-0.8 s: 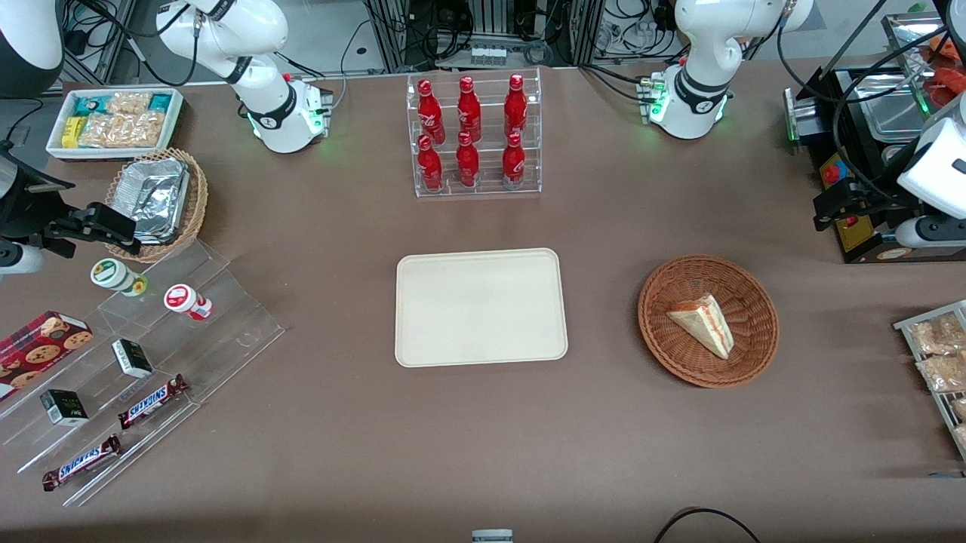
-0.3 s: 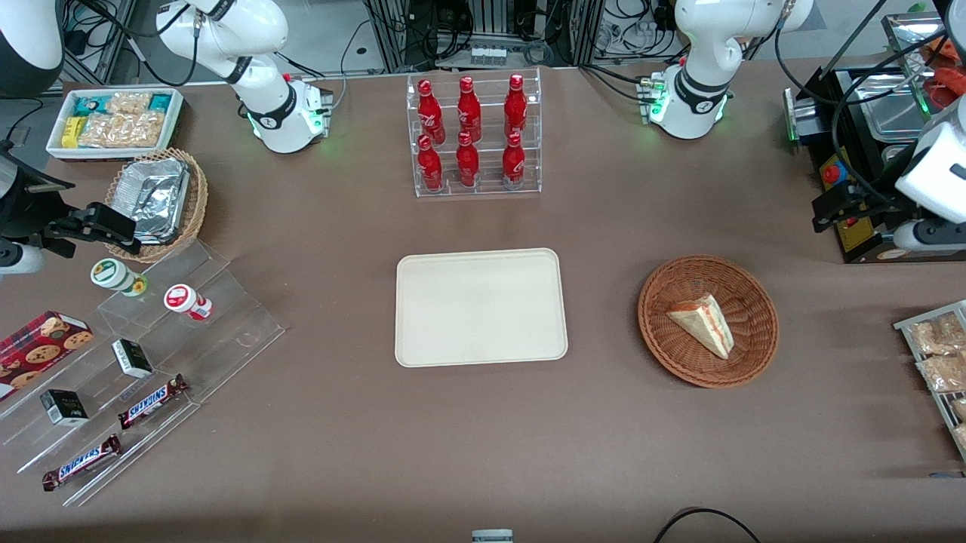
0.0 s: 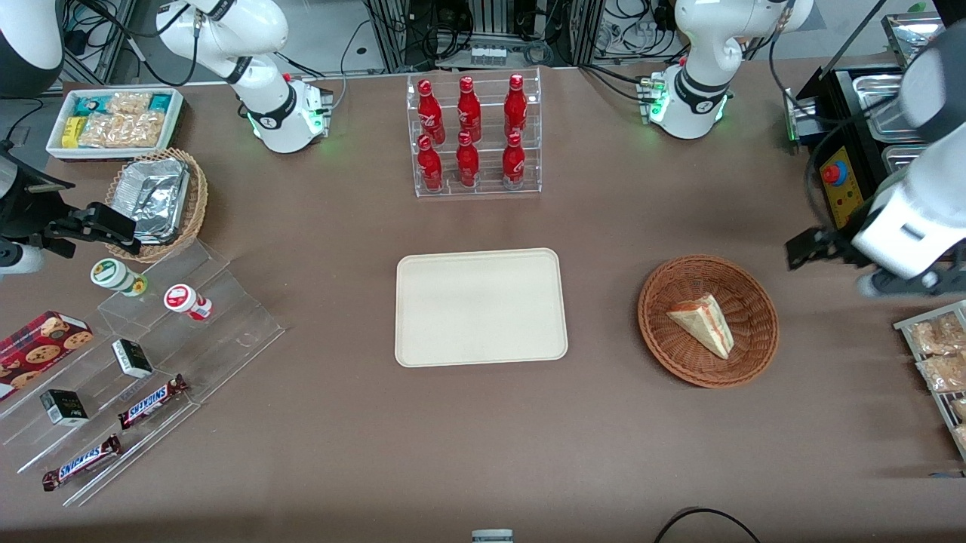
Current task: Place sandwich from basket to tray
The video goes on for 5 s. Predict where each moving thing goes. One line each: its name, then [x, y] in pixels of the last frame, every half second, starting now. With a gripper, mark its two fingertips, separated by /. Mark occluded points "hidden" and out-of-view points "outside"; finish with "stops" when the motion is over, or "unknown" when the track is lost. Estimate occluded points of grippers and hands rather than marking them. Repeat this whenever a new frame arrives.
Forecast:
triangular sandwich: [703, 323] [703, 323] [703, 323] [703, 323] [703, 323] [703, 323] [701, 316] [670, 310] [584, 307] [520, 306] [495, 302]
gripper: [793, 263]/[854, 260] [732, 311]/[778, 297] [709, 314]/[746, 294] [703, 317]/[734, 292] [687, 322]/[716, 298] [689, 321]/[708, 306] [701, 314]/[707, 309] [671, 287]/[677, 284] [570, 278]/[577, 277] [511, 283]/[518, 282] [478, 278]/[484, 278]

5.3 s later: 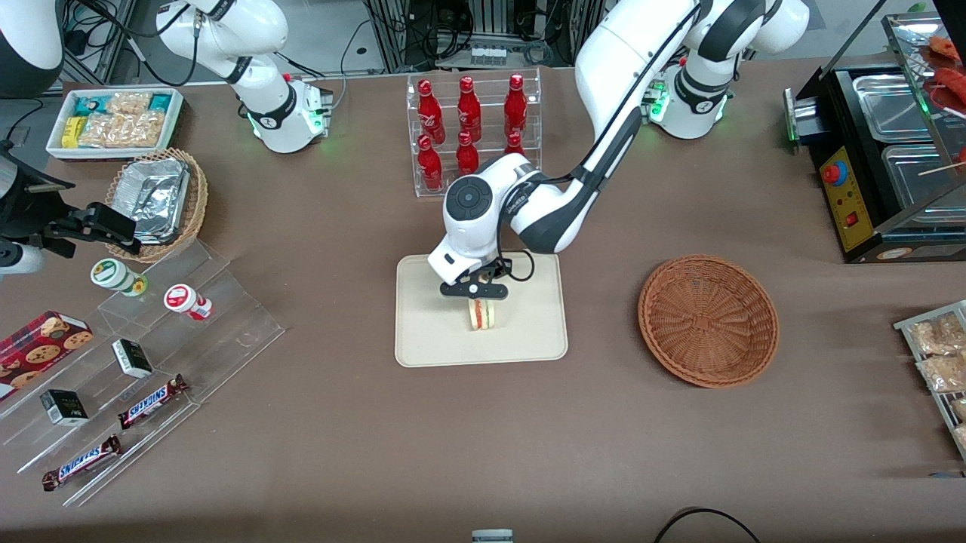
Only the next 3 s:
gripper: [478, 280]/[484, 280] [474, 286]/[484, 287] [453, 288]/[492, 290] [489, 288]/[535, 281] [582, 284]/[635, 271] [702, 269]/[759, 259] [752, 230]/[810, 224]

